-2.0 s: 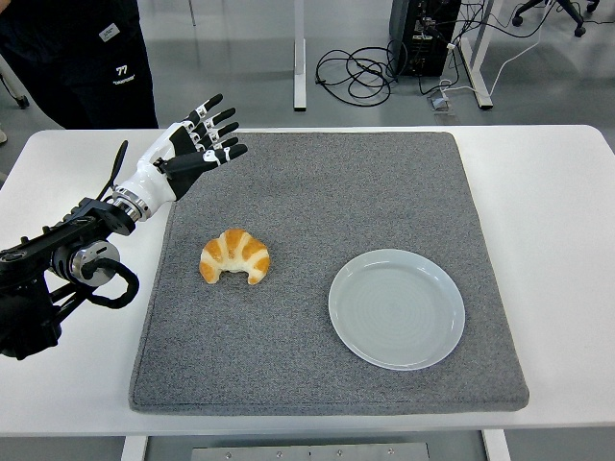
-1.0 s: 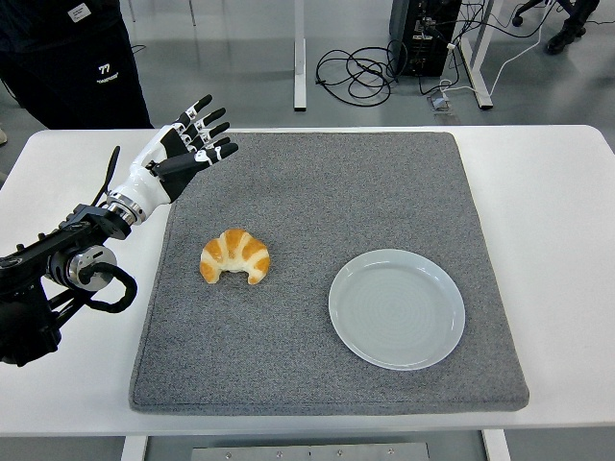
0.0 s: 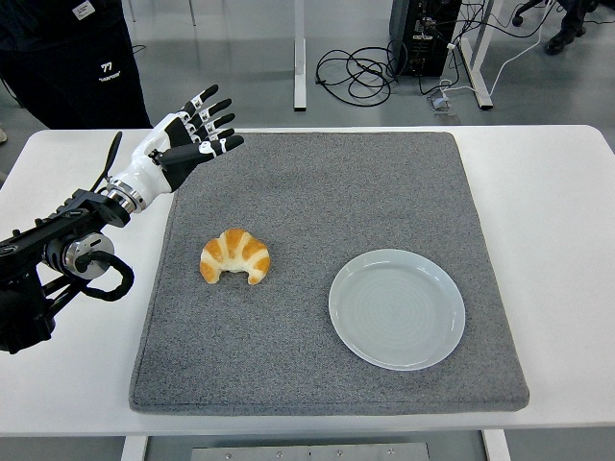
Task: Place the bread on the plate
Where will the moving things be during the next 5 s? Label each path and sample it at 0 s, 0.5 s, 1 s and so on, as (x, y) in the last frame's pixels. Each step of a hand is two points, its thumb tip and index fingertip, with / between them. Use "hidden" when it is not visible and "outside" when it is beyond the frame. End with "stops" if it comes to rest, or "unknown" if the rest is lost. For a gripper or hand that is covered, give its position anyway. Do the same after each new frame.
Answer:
croissant bread: (234, 255) (234, 255) (234, 255) (234, 255) (234, 255) (234, 255) (235, 255) (237, 249) (245, 227) (309, 192) (393, 181)
black and white robot hand: (243, 139)/(217, 87) (236, 139)/(232, 71) (226, 195)/(258, 120) (210, 237)/(251, 170) (220, 266)/(262, 200) (233, 280)/(270, 213) (242, 279)/(273, 221) (247, 268)/(267, 237) (254, 245)/(275, 215) (316, 211)/(343, 181) (397, 200)/(431, 172)

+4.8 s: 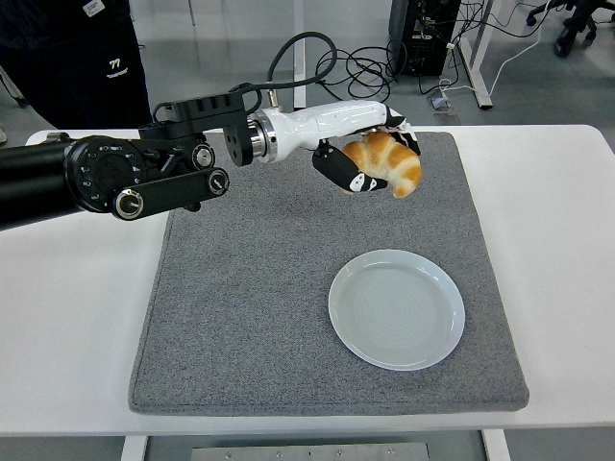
croissant bread: (381, 164) (412, 209) (431, 246) (409, 271) (402, 285) (398, 293) (398, 299) (396, 308) stops
black and white robot hand: (386, 183)/(419, 154) (415, 227)/(450, 201) (434, 264)/(470, 241) (413, 289)/(447, 265) (406, 304)/(437, 279) (402, 312)/(435, 282) (397, 314)/(439, 266) (384, 290)/(429, 222) (364, 220)/(396, 140) (324, 143)/(325, 59) (284, 120)/(263, 52)

